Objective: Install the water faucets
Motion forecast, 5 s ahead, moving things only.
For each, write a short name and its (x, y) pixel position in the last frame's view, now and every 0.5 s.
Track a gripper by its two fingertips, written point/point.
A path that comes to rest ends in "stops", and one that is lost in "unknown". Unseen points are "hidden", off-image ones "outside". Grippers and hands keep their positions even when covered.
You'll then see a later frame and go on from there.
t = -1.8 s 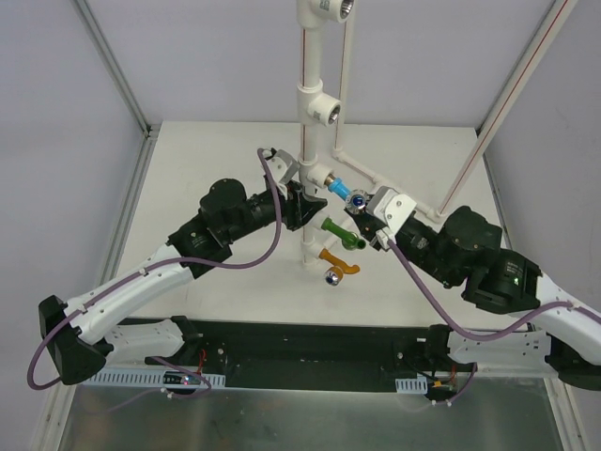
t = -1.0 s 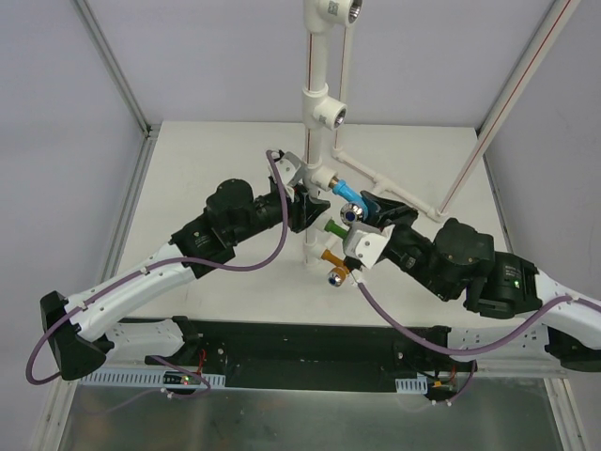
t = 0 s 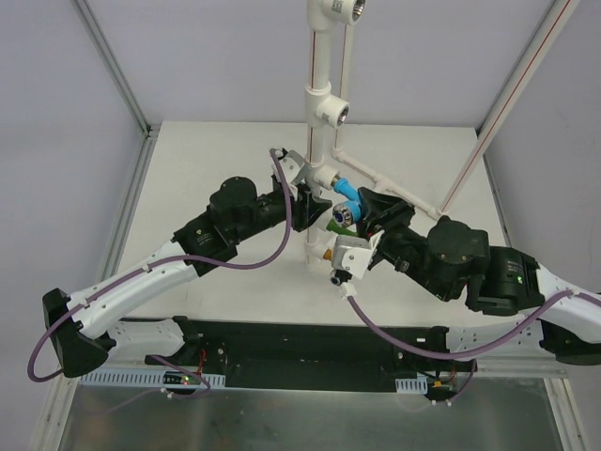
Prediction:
blue faucet: (347, 202) (352, 199) (356, 196) (360, 192) (360, 186) (360, 187) (360, 189) (360, 191) (364, 194) (371, 199) (378, 200)
green faucet: (348, 236) (350, 236) (351, 234) (351, 233) (349, 231) (347, 231) (345, 231) (345, 232) (349, 234) (355, 238) (361, 241)
orange faucet: (341, 268) (343, 268) (343, 267) (343, 266) (341, 264) (340, 264) (339, 263) (339, 263) (342, 265) (348, 269) (352, 272)
robot's right gripper: (354, 203)/(358, 192) (355, 204)/(361, 192) (354, 202)/(362, 190) (352, 201)/(360, 190) (348, 199)/(355, 190) (341, 200)/(346, 197) (342, 195)/(343, 198) (349, 190)/(344, 198) (353, 194)/(346, 205) (351, 203)/(346, 211) (348, 204)/(350, 208)

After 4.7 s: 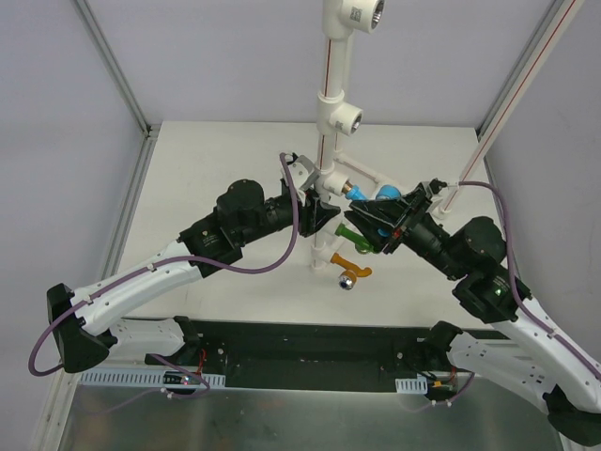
blue faucet: (375, 201) (381, 198) (387, 195) (386, 215) (388, 215) (392, 205) (393, 202) (393, 203) (393, 204) (392, 199) (389, 195)
white pipe frame: (392, 131) (397, 132) (402, 133) (403, 134) (405, 134) (405, 134) (406, 134) (407, 134) (407, 133) (405, 132) (403, 131)
green faucet: (358, 240) (364, 242) (370, 244) (373, 245) (375, 245) (375, 245) (377, 244) (377, 244) (378, 243) (375, 241) (372, 239)
orange faucet: (350, 271) (354, 273) (359, 275) (361, 275) (363, 275) (364, 275) (364, 275) (366, 275) (367, 274) (365, 272) (362, 271)
robot's left gripper: (336, 203)/(342, 210) (335, 203)/(341, 210) (346, 209)/(351, 217) (350, 210)/(355, 219) (350, 211)/(355, 219) (350, 211)/(355, 219) (352, 210)/(357, 218) (353, 210)/(358, 218) (355, 209)/(360, 217) (354, 208)/(359, 216) (350, 205)/(356, 213)
robot's right gripper: (352, 203)/(348, 211) (351, 206)/(356, 204) (369, 207)/(376, 197) (368, 221)/(373, 209) (379, 211)/(386, 200) (386, 197)/(394, 186) (385, 197)/(393, 186) (382, 201)/(390, 190) (381, 202)/(389, 191) (373, 207)/(381, 198) (359, 212)/(365, 209)

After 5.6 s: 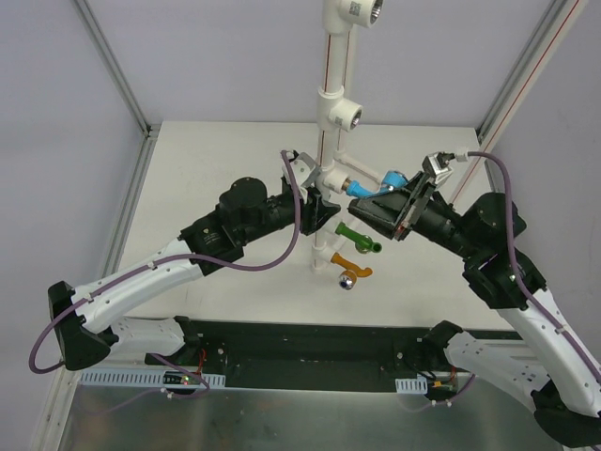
blue faucet: (377, 188) (377, 191) (377, 188) (383, 190) (388, 195) (387, 199) (386, 194) (381, 193) (380, 195) (386, 200) (390, 211)
green faucet: (359, 239) (360, 239) (359, 239) (365, 239) (372, 239) (375, 240) (371, 238) (365, 237) (362, 238) (365, 243) (361, 251)
orange faucet: (350, 271) (351, 271) (350, 270) (355, 270) (361, 271) (363, 272) (361, 270) (355, 269) (352, 270) (356, 273) (354, 281)
robot's left gripper: (337, 203)/(344, 210) (340, 204)/(346, 212) (337, 203)/(343, 210) (343, 203)/(349, 211) (349, 206)/(355, 214) (352, 207)/(357, 215) (351, 207)/(356, 214) (344, 203)/(349, 210) (339, 202)/(345, 209) (346, 210)/(351, 217) (326, 218)/(334, 231)
robot's right gripper: (349, 203)/(348, 208) (362, 196)/(355, 205) (348, 197)/(347, 204) (357, 207)/(363, 201) (375, 202)/(381, 190) (376, 202)/(383, 190) (363, 211)/(370, 204) (354, 198)/(353, 203) (355, 189)/(348, 202) (363, 186)/(350, 205) (370, 224)/(363, 230)

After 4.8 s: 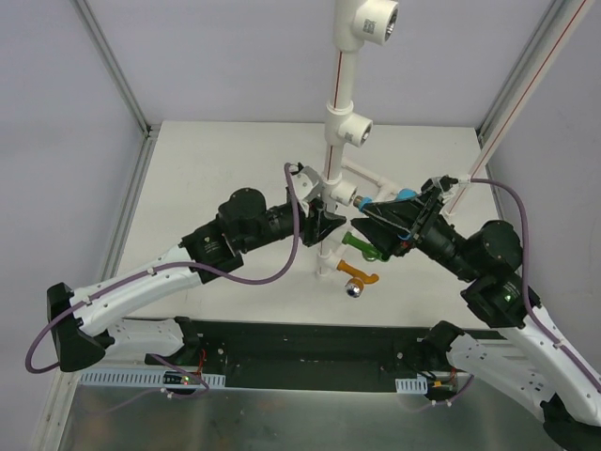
blue faucet: (390, 207) (389, 221) (392, 235) (407, 251) (409, 258) (406, 257) (402, 257) (404, 256) (407, 256) (389, 256) (336, 243)
white pipe frame: (398, 137) (394, 141) (392, 142) (398, 126) (393, 109) stops
green faucet: (364, 248) (355, 257) (347, 258) (350, 222) (335, 176) (332, 172) (329, 167) stops
orange faucet: (357, 278) (347, 286) (339, 287) (342, 253) (330, 209) (327, 205) (324, 201) stops
robot's left gripper: (342, 213)/(347, 220) (289, 227)/(301, 257) (345, 243)/(344, 271) (353, 222)/(357, 250) (328, 168)/(339, 176) (350, 228)/(347, 254) (375, 240)/(377, 263) (377, 243)/(377, 264) (386, 246)/(387, 257) (370, 245)/(371, 250) (304, 231)/(305, 236)
robot's right gripper: (364, 207)/(355, 220) (376, 249)/(367, 244) (370, 254)/(356, 247) (386, 275)/(374, 264) (387, 284)/(378, 273) (378, 280)/(369, 268) (377, 277)/(368, 265) (377, 275)/(369, 262) (376, 276)/(369, 262) (378, 276)/(374, 259) (380, 249)/(407, 261)

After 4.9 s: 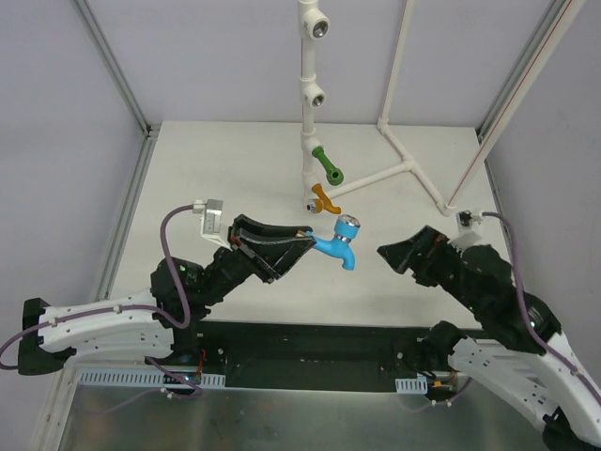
blue faucet: (337, 242) (326, 248) (328, 251) (328, 251) (335, 250) (344, 249) (352, 250) (356, 246) (357, 247) (363, 244) (369, 240)
robot's left gripper: (310, 232)/(311, 237) (299, 237)/(301, 242) (303, 239)/(306, 244) (303, 240)/(306, 244) (310, 239)/(313, 243) (320, 239)/(322, 244) (327, 238)/(329, 243) (330, 237)/(333, 242) (331, 238)/(333, 243) (321, 229)/(329, 247) (324, 233)/(333, 244)
robot's right gripper: (381, 248)/(403, 258) (368, 262)/(390, 272) (340, 256)/(355, 266) (331, 273)/(336, 272) (361, 258)/(361, 248) (348, 255)/(349, 247) (348, 249)/(346, 245) (346, 250)/(344, 246) (347, 250)/(346, 248) (351, 251)/(352, 248) (361, 244)/(362, 241)

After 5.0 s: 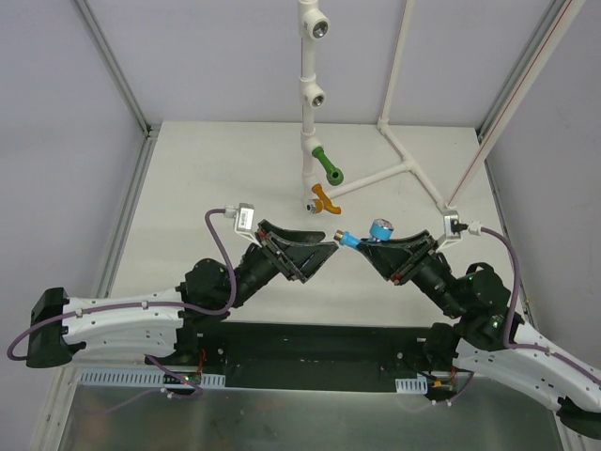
blue faucet: (369, 240) (370, 239) (372, 239) (382, 240) (396, 241) (399, 244) (401, 245) (403, 236) (407, 227) (459, 215) (498, 207)
white pipe frame: (390, 105) (390, 105) (390, 105) (390, 105) (390, 105) (390, 105) (387, 107) (373, 122) (350, 138) (341, 144) (334, 148)
green faucet: (329, 166) (329, 166) (329, 166) (329, 166) (329, 166) (329, 166) (328, 173) (324, 216) (310, 255) (308, 265) (306, 272)
orange faucet: (323, 200) (323, 200) (323, 200) (323, 200) (323, 200) (323, 200) (323, 206) (321, 247) (309, 283) (307, 293) (305, 301)
robot's left gripper: (324, 233)/(334, 244) (341, 239)/(349, 250) (342, 234)/(351, 247) (343, 232)/(352, 246) (267, 181)/(294, 198) (292, 139)/(314, 155) (319, 92)/(330, 104) (324, 137)/(330, 143) (283, 201)/(290, 208) (279, 219)/(287, 226) (275, 217)/(283, 223)
robot's right gripper: (361, 244)/(362, 241) (360, 243)/(362, 241) (362, 243)/(363, 241) (366, 245)/(367, 243) (387, 246)/(390, 244) (388, 250)/(392, 249) (391, 251)/(395, 250) (402, 248)/(408, 246) (387, 234)/(394, 231) (412, 231)/(422, 231) (493, 201)/(502, 208)

